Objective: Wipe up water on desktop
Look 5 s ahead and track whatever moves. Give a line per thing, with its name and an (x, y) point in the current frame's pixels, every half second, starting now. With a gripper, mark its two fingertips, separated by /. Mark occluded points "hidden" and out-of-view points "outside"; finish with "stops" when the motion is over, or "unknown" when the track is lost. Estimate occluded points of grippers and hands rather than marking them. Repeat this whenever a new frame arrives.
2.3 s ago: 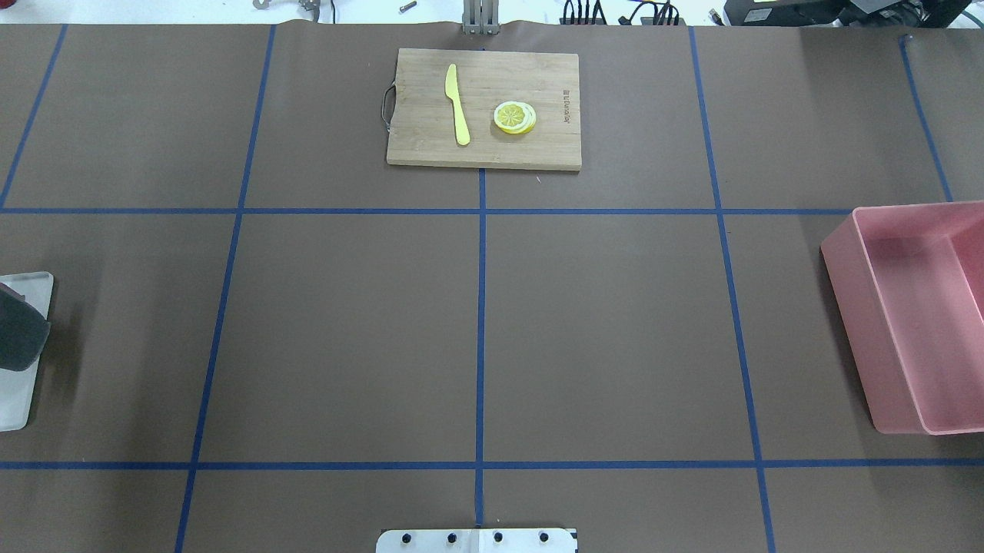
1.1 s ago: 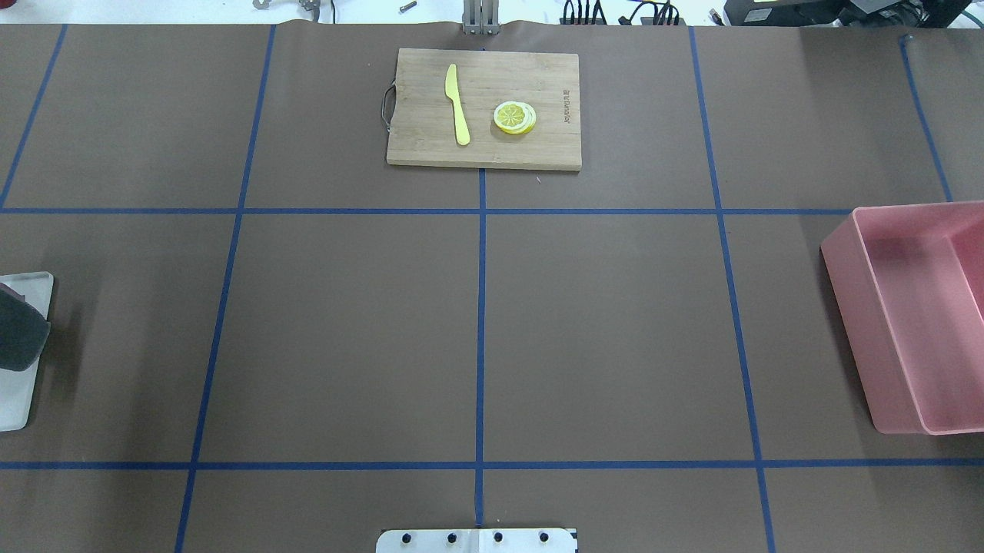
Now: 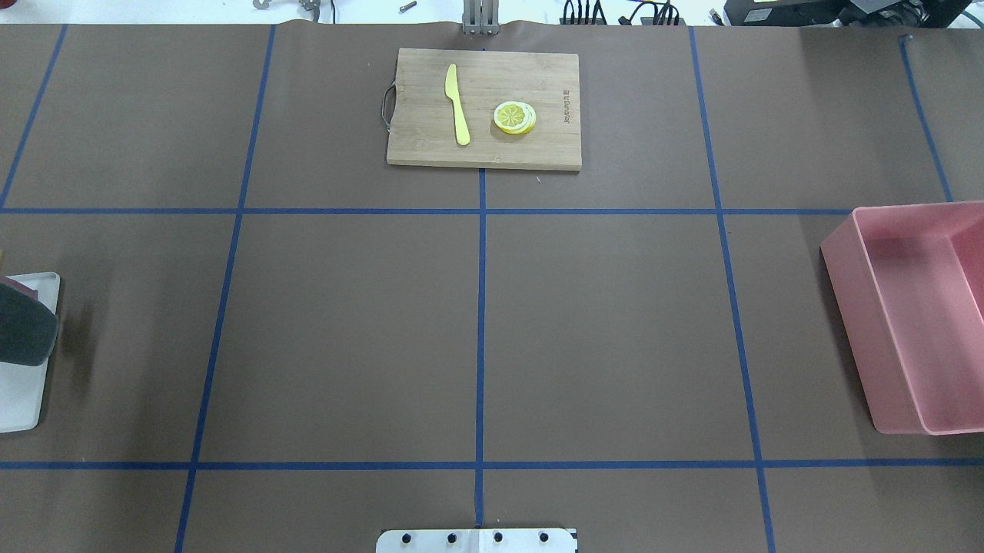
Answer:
dark gray cloth: (20, 323) (25, 325) (75, 291) (132, 250) (218, 226) (378, 242) (477, 275) (510, 278) (522, 276) (530, 275) (531, 280)
robot's left gripper: outside outside outside outside (193, 194)/(195, 193) (360, 209)/(362, 207) (467, 237)/(469, 236) (499, 239)/(501, 237) (509, 235)/(511, 234) (515, 234)/(517, 232) (525, 244)/(527, 242)
robot's right gripper: outside outside outside (982, 202)/outside (857, 181)/(915, 170) (699, 193)/(760, 176) (596, 217)/(654, 192) (550, 243)/(607, 212) (508, 288)/(568, 251) (502, 303)/(563, 265) (503, 300)/(554, 271)

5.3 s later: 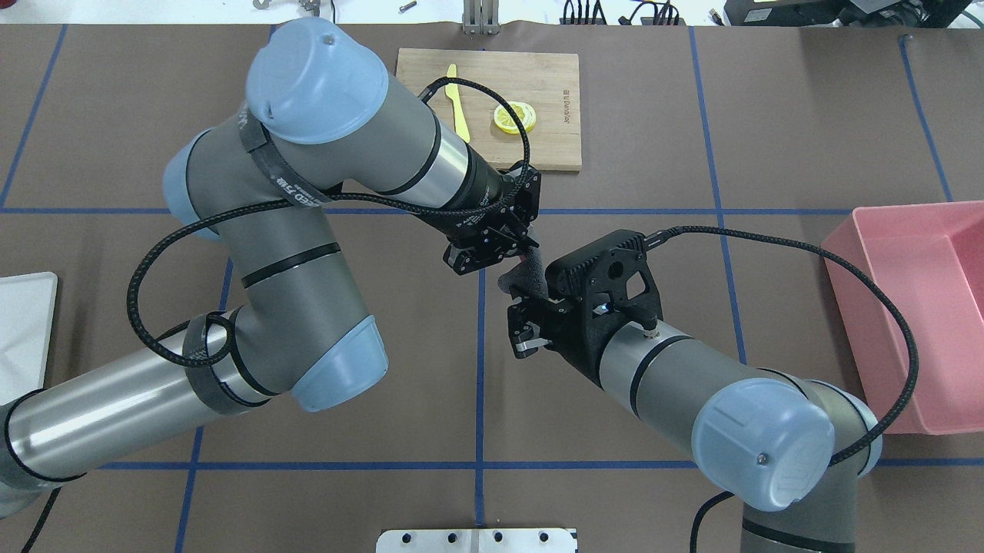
dark gray cloth: (532, 283) (532, 280) (532, 280) (595, 275) (673, 283) (702, 330) (685, 359) (653, 368) (620, 376) (695, 376) (727, 375)
robot's left gripper: (527, 247)/(528, 245) (527, 249)/(529, 247) (507, 258)/(537, 223) (429, 236)/(476, 174) (350, 234)/(398, 177) (262, 218)/(314, 166) (218, 218)/(272, 172) (203, 219)/(258, 176) (105, 220)/(164, 191) outside/(37, 204) outside
robot's right gripper: (507, 296)/(545, 277) (526, 290)/(529, 288) (532, 289)/(535, 287) (571, 284)/(574, 284) (687, 279)/(690, 279) (727, 332)/(730, 332) (657, 357)/(660, 357) (544, 373)/(547, 374) (566, 365)/(569, 366) (718, 364)/(721, 364) (741, 367)/(744, 366)

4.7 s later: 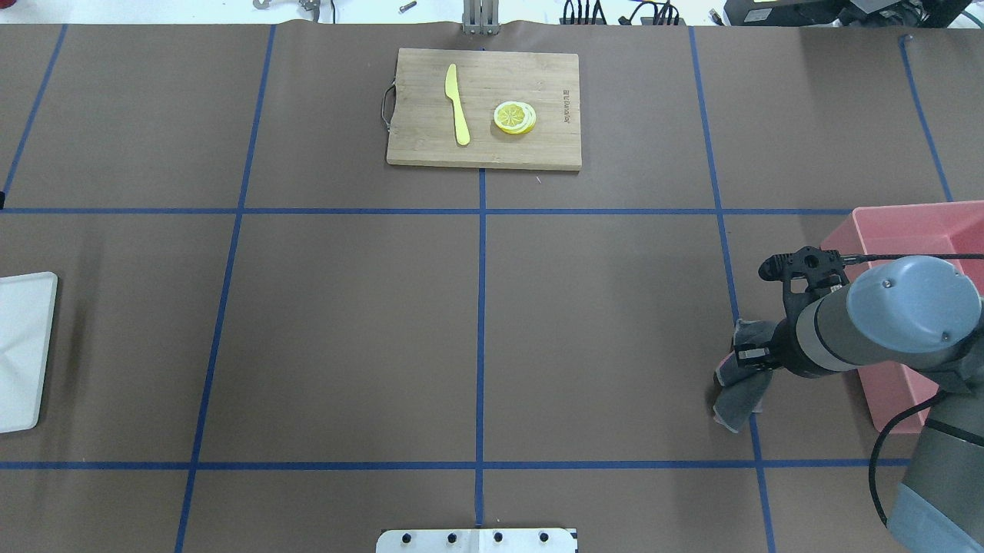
dark gray cloth: (746, 375) (700, 380) (587, 407) (539, 412) (662, 374) (785, 336) (872, 309) hidden hidden (939, 313) (939, 314)
robot's right gripper: (757, 364)/(760, 364) (694, 378)/(697, 378) (566, 408)/(569, 408) (515, 405)/(517, 405) (631, 378)/(634, 378) (787, 333)/(790, 333) (928, 287)/(932, 286) outside outside outside outside

